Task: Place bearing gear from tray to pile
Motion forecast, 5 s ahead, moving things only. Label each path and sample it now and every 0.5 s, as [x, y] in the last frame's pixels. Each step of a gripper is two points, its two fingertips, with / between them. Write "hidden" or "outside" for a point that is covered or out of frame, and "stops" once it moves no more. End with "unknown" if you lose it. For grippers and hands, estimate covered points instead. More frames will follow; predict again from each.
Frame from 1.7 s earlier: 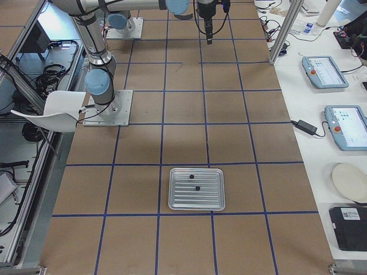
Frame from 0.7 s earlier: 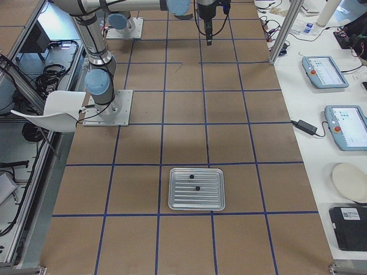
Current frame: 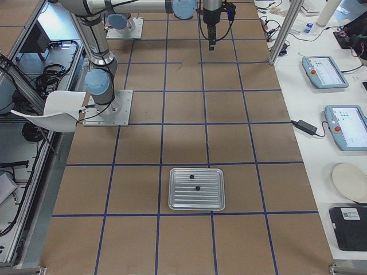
small black bearing gear: [197, 188] [197, 188] [197, 188] [197, 188] hidden hidden hidden hidden [216, 137] [210, 83] [203, 63]
robot's right gripper: [210, 39]/[211, 50] [216, 65]/[220, 79] [208, 120]/[217, 136] [201, 169]/[212, 185] [196, 183]/[206, 199] [193, 183]/[202, 196] [195, 188]/[198, 192] [203, 182]/[206, 186] [216, 131]/[219, 135] [211, 76]/[211, 80] [203, 59]/[203, 61]

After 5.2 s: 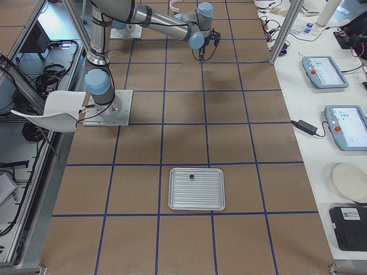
small black bearing gear: [201, 60] [200, 59] [199, 59] [198, 58] [198, 58] [198, 58] [198, 58] [198, 58] [198, 58] [199, 58] [203, 51]
robot's left gripper: outside outside outside outside outside [202, 10]/[203, 18] [203, 32]/[205, 40] [201, 45]/[204, 53] [199, 51]/[201, 59] [199, 55]/[200, 59] [203, 49]/[203, 51]
robot's right gripper: [201, 57]/[201, 60] [198, 55]/[197, 58] [203, 52]/[202, 61] [210, 67]/[211, 78] [204, 104]/[209, 118] [192, 150]/[202, 165] [183, 172]/[195, 184] [184, 173]/[194, 184] [186, 173]/[195, 182] [190, 172]/[197, 180] [191, 174]/[195, 179]

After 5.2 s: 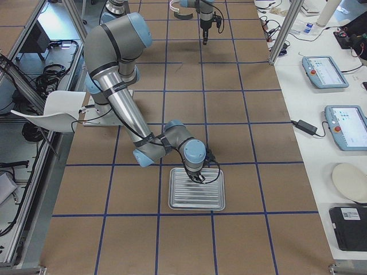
small black bearing gear: hidden [202, 151] [202, 126] [203, 83] [198, 61] [197, 57] stops
robot's left gripper: [205, 42]/[205, 44] [205, 16]/[204, 18] [201, 10]/[200, 12] [201, 8]/[200, 11] outside/[199, 3] outside/[198, 3] [199, 3]/[197, 9] [199, 20]/[199, 27] [200, 40]/[201, 48] [199, 48]/[200, 56] [198, 52]/[199, 56]
robot's right gripper: [192, 175]/[195, 178] [197, 165]/[201, 168] [207, 121]/[209, 125] [203, 79]/[204, 82] [199, 59]/[198, 62] [200, 54]/[199, 57] [211, 47]/[210, 56] [216, 37]/[215, 48] [202, 35]/[202, 46] [200, 34]/[200, 45] [201, 31]/[201, 42]

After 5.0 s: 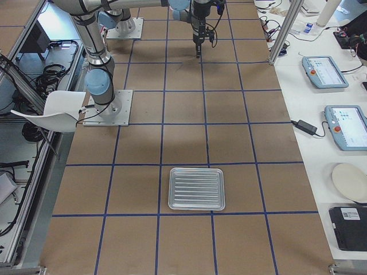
robot's left gripper: [199, 52]/[199, 56] [203, 43]/[203, 46] [204, 15]/[204, 17] [199, 2]/[199, 4] [198, 3]/[198, 4] [199, 4]/[198, 6] [199, 3]/[199, 6] outside/[207, 7] outside/[209, 3] outside outside

